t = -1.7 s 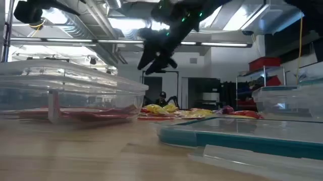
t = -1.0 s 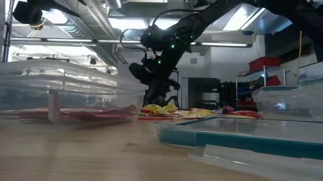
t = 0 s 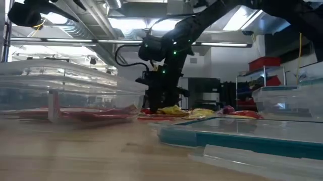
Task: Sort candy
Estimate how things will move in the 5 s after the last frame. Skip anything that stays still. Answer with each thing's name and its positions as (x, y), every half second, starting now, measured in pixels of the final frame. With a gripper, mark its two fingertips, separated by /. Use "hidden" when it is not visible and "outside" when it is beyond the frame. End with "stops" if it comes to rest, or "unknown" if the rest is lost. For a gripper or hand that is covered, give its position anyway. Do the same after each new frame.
red candy packet: (152, 111) (156, 104) (149, 79) (119, 65) (104, 99) (101, 108) stops
yellow candy packet: (172, 111) (178, 109) (182, 110) stops
left gripper: (79, 22)/(86, 10) (79, 22)/(87, 11) (80, 20)/(88, 8) outside outside outside outside (100, 15)/(106, 9) (108, 37)/(113, 31) (128, 78)/(134, 76) (130, 103)/(140, 102)
right gripper: (153, 112)/(160, 111) (164, 103)/(168, 102) (163, 74)/(167, 73) (129, 60)/(133, 60) (116, 53)/(123, 57) (121, 58)/(125, 59) (110, 45)/(114, 46) (111, 41)/(114, 43) (143, 36)/(146, 38) (177, 24)/(183, 25) (184, 21)/(191, 22)

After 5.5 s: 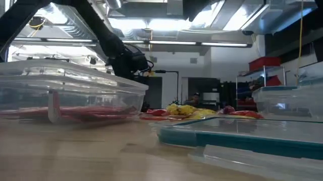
red candy packet: hidden hidden hidden (106, 29) (92, 17) (76, 12) (60, 42) (69, 83) (73, 106) (76, 111) (76, 111)
left gripper: (119, 113)/(131, 113) (109, 82)/(118, 82) (98, 52)/(104, 52) (88, 22)/(91, 21) (68, 10)/(72, 9) (47, 4)/(51, 4) (31, 31)/(35, 29) (41, 60)/(50, 58) (21, 54)/(35, 52) outside outside
right gripper: (184, 20)/(191, 22) (168, 16)/(175, 17) (153, 11)/(158, 12) (137, 7)/(142, 8) (131, 6)/(136, 8) (132, 6)/(136, 8) (143, 5)/(148, 6) (121, 2)/(125, 4) (122, 3)/(126, 5) outside outside

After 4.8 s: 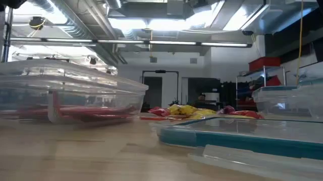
red candy packet: (100, 110) (100, 110) (100, 110) (100, 110) (100, 110) (100, 110) (100, 110) (100, 110) (100, 110) (97, 110) (93, 111)
clear lid with teal rim: (247, 137) (247, 137) (242, 137) (237, 137) (231, 137) (198, 131) (192, 130) stops
left gripper: outside outside outside outside (0, 75)/(5, 74) (9, 59)/(14, 59) (60, 50)/(65, 50) (121, 42)/(127, 42) (39, 67)/(43, 67) (16, 72)/(20, 71) (39, 62)/(45, 61)
right gripper: outside outside outside outside (201, 117)/(204, 117) (207, 93)/(211, 93) (207, 100)/(211, 101) (206, 116)/(209, 116) (217, 103)/(229, 109) (215, 105)/(222, 107) (205, 95)/(209, 96)

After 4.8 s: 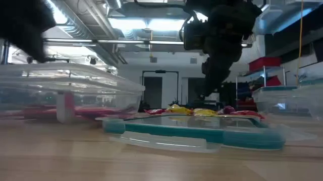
red candy packet: (93, 111) (93, 111) (93, 111) (75, 111) (48, 111) (44, 111) stops
red candy packet: (72, 111) (72, 111) (72, 111) (53, 111) (29, 111) (25, 111) stops
clear plastic container: (67, 94) (67, 94) (67, 94) (57, 94) (43, 94) stops
clear lid with teal rim: (194, 130) (194, 130) (194, 130) (194, 130) (194, 130) (194, 130) (194, 130) (208, 131) (222, 131) (231, 121) (225, 102)
left gripper: (40, 62)/(45, 61) (36, 60)/(43, 60) (38, 74)/(45, 74) (8, 76)/(11, 76) outside outside (18, 35)/(23, 15) (52, 40)/(61, 23) (87, 44)/(99, 30) (115, 40)/(125, 26) (140, 41)/(148, 23)
right gripper: (203, 96)/(208, 96) (207, 95)/(211, 96) (208, 94)/(213, 95) (206, 92)/(210, 93) (203, 91)/(208, 92) (203, 96)/(207, 97) (203, 102)/(207, 103) (191, 108)/(195, 109) (179, 113)/(183, 114) (177, 98)/(181, 99) (182, 72)/(186, 73)

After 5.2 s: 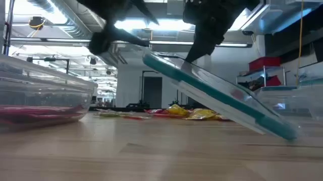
clear lid with teal rim: (220, 94) (250, 96) (248, 94) (239, 88) (216, 81) (222, 68) (225, 46) (177, 39) (177, 36) (176, 32) (173, 21)
left gripper: (150, 45)/(159, 25) (168, 63)/(184, 35) (167, 56)/(182, 27) (167, 50)/(182, 27) (171, 46)/(186, 29) (179, 41)/(186, 35) (186, 21)/(191, 14) outside outside outside outside
right gripper: (184, 62)/(188, 64) (187, 59)/(191, 60) (191, 51)/(195, 53) (187, 39)/(191, 40) (179, 29)/(188, 31) (179, 16)/(201, 22) (198, 16)/(214, 19) (215, 0)/(223, 5) outside outside outside

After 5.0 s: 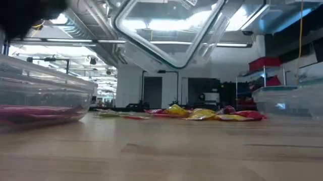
red candy packet: (44, 111) (44, 111) (101, 115) (157, 115) (163, 116) (163, 116) (161, 116) (153, 114) (151, 114) (155, 114) (156, 114)
red candy packet: (25, 111) (25, 111) (78, 117) (141, 117) (146, 117) (146, 117) (146, 117) (140, 115) (140, 115) (143, 115) (144, 115)
clear plastic container: (42, 94) (42, 94) (88, 93) (151, 94) (158, 94) (158, 94) (157, 94) (150, 97) (152, 98) (157, 97) (158, 97)
clear lid with teal rim: (173, 21) (171, 19) (172, 19) (198, 25) (233, 33) (199, 8) (189, 7) (191, 11) (189, 9) (185, 10) (164, 16)
left gripper: outside (0, 80)/(0, 75) (45, 80)/(53, 75) (113, 60)/(119, 54) (139, 30)/(143, 24) (150, 63)/(159, 48) (153, 94)/(160, 88) (128, 102)/(134, 100) (116, 105)/(122, 104) (112, 73)/(122, 72) (102, 30)/(105, 17)

